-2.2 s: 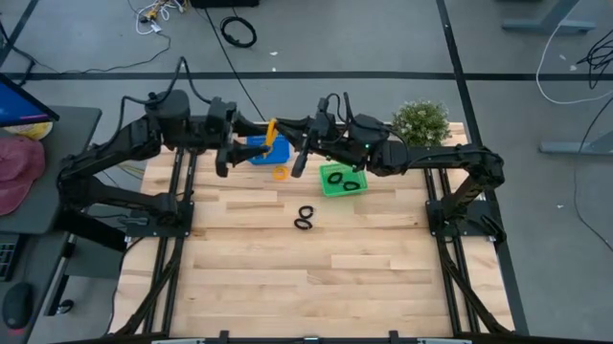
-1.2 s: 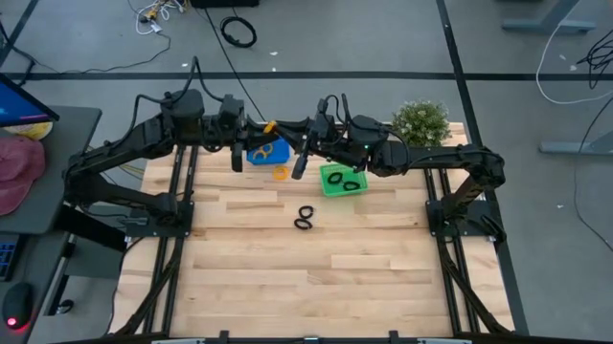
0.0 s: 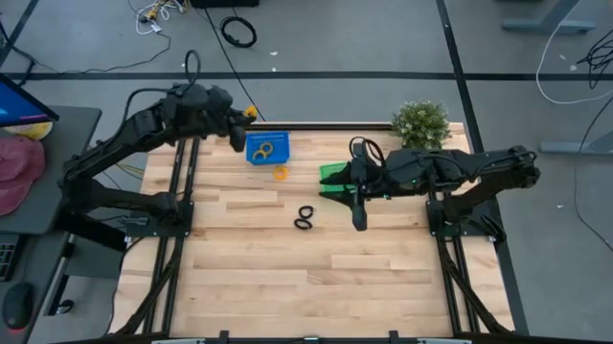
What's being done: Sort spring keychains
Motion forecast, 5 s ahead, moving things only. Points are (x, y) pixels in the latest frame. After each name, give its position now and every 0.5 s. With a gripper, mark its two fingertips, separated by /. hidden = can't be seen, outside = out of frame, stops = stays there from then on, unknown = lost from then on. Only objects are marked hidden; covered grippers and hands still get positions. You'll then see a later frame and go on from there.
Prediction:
orange spring keychain: (251, 114) (249, 102) hidden hidden hidden hidden hidden (275, 157) stops
robot's left gripper: (254, 116)/(255, 117) (253, 109)/(255, 109) (264, 132)/(266, 133) (265, 148)/(267, 148) (269, 152)/(271, 152) (270, 154)/(276, 156) (265, 132)/(275, 137) (262, 103)/(267, 112) (248, 132)/(249, 145) (243, 144)/(243, 158) (240, 144)/(240, 157)
robot's right gripper: (320, 193)/(321, 182) (319, 192)/(320, 183) (319, 192)/(320, 183) (319, 192)/(320, 183) (319, 192)/(320, 183) (319, 192)/(320, 183) (319, 191)/(320, 183) (318, 185)/(319, 177) (321, 187)/(322, 179) (318, 178)/(320, 171) (299, 191)/(302, 185)

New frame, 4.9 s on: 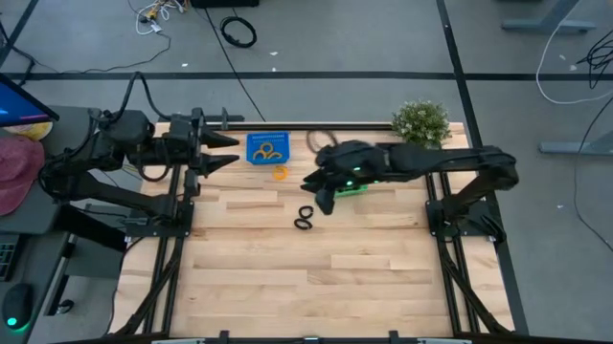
black spring keychain: (303, 224) hidden hidden hidden hidden hidden (299, 232) (300, 200) (331, 185) (362, 170) hidden
robot's left gripper: (240, 143)/(239, 157) (240, 150)/(239, 163) (240, 151)/(239, 164) (240, 151)/(239, 164) (239, 149)/(240, 162) (239, 149)/(240, 161) (239, 144)/(240, 156) (239, 141)/(240, 154) (239, 140)/(240, 153) (239, 138)/(240, 150) (237, 131)/(240, 142)
robot's right gripper: (302, 187)/(304, 181) (295, 218)/(299, 206) (298, 229)/(301, 217) (304, 234)/(306, 223) (306, 239)/(308, 228) (306, 238)/(307, 237) (302, 241)/(302, 241) (306, 199)/(306, 199) (359, 174)/(359, 174) (369, 174)/(369, 174) (364, 140)/(364, 140)

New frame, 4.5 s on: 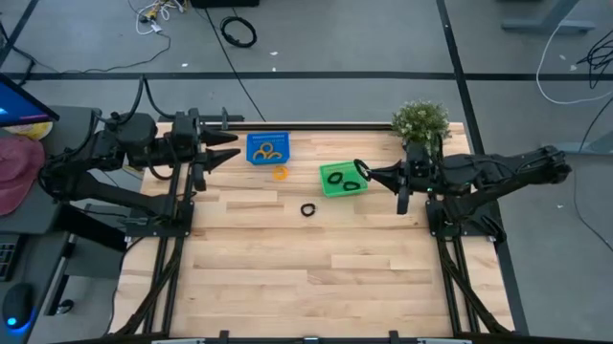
black spring keychain: (362, 170) hidden hidden hidden hidden hidden hidden hidden hidden (350, 178) (350, 178)
robot's left gripper: (239, 138)/(240, 150) (237, 131)/(240, 142) (237, 130)/(240, 141) (240, 130)/(243, 142) (248, 131)/(251, 143) (248, 130)/(251, 141) stops
robot's right gripper: (369, 174)/(369, 174) (364, 140)/(364, 140) (357, 133)/(357, 133) (354, 165)/(354, 165) (351, 178)/(351, 178) (351, 171)/(351, 171) (350, 175)/(350, 175) (347, 179)/(353, 175) (345, 173)/(353, 164) (370, 189)/(369, 188) (375, 190)/(375, 190)

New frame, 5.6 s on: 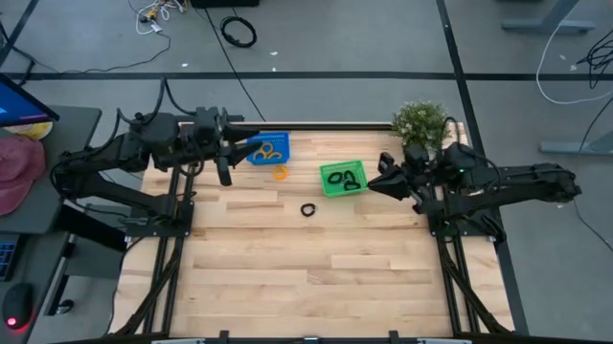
black spring keychain: (307, 209) (307, 209) (307, 209) (307, 209) (307, 209) hidden hidden hidden (309, 173) (335, 165) (359, 152)
robot's right gripper: (370, 187)/(368, 185) (311, 194)/(310, 192) (295, 198)/(295, 196) (304, 208)/(304, 200) (308, 221)/(306, 208) (310, 222)/(309, 210) (309, 216)/(309, 211) (310, 209)/(310, 209) (302, 176)/(302, 176) (338, 172)/(338, 172) (358, 152)/(358, 152)

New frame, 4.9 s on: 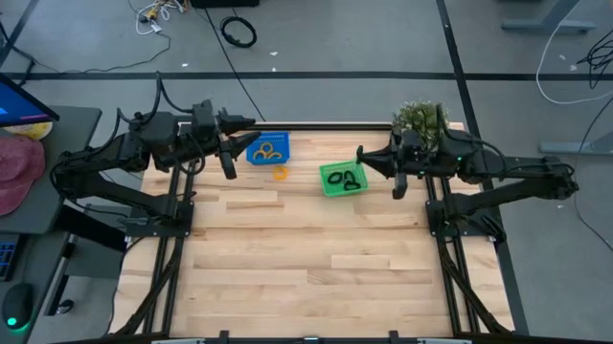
black spring keychain: (359, 155) (357, 139) hidden hidden (332, 185) stops
robot's left gripper: (256, 121)/(261, 133) (257, 121)/(262, 132) (259, 123)/(264, 134) (258, 126)/(264, 137) (258, 127)/(264, 138) (261, 131)/(267, 141) (263, 113)/(273, 114) (274, 131)/(277, 131) (276, 154)/(276, 154) (273, 165)/(281, 165) (269, 172)/(280, 172)
robot's right gripper: (359, 159)/(359, 159) (353, 139)/(353, 139) (343, 166)/(343, 166) (339, 176)/(339, 176) (336, 177)/(342, 174) (340, 173)/(345, 169) (352, 161)/(356, 157) stops

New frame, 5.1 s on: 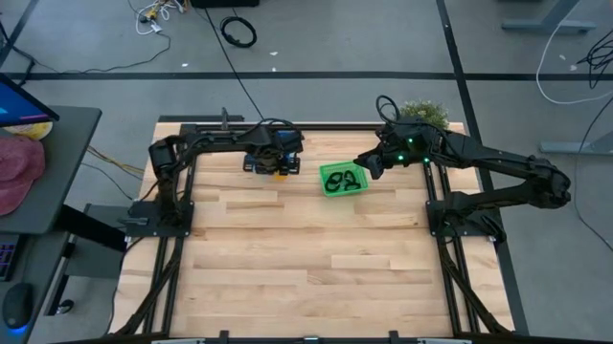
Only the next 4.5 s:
orange spring keychain: (280, 173) (280, 173) (280, 173) (280, 173) (280, 173) hidden (281, 174) (277, 141) (274, 143) (273, 135)
robot's left gripper: (269, 173)/(280, 173) (270, 171)/(280, 172) (269, 169)/(279, 170) (268, 175)/(278, 175) (271, 179)/(280, 178) (277, 181)/(277, 182) (276, 176)/(276, 176) (275, 131)/(276, 132) (277, 142)/(277, 142) (263, 112)/(263, 112)

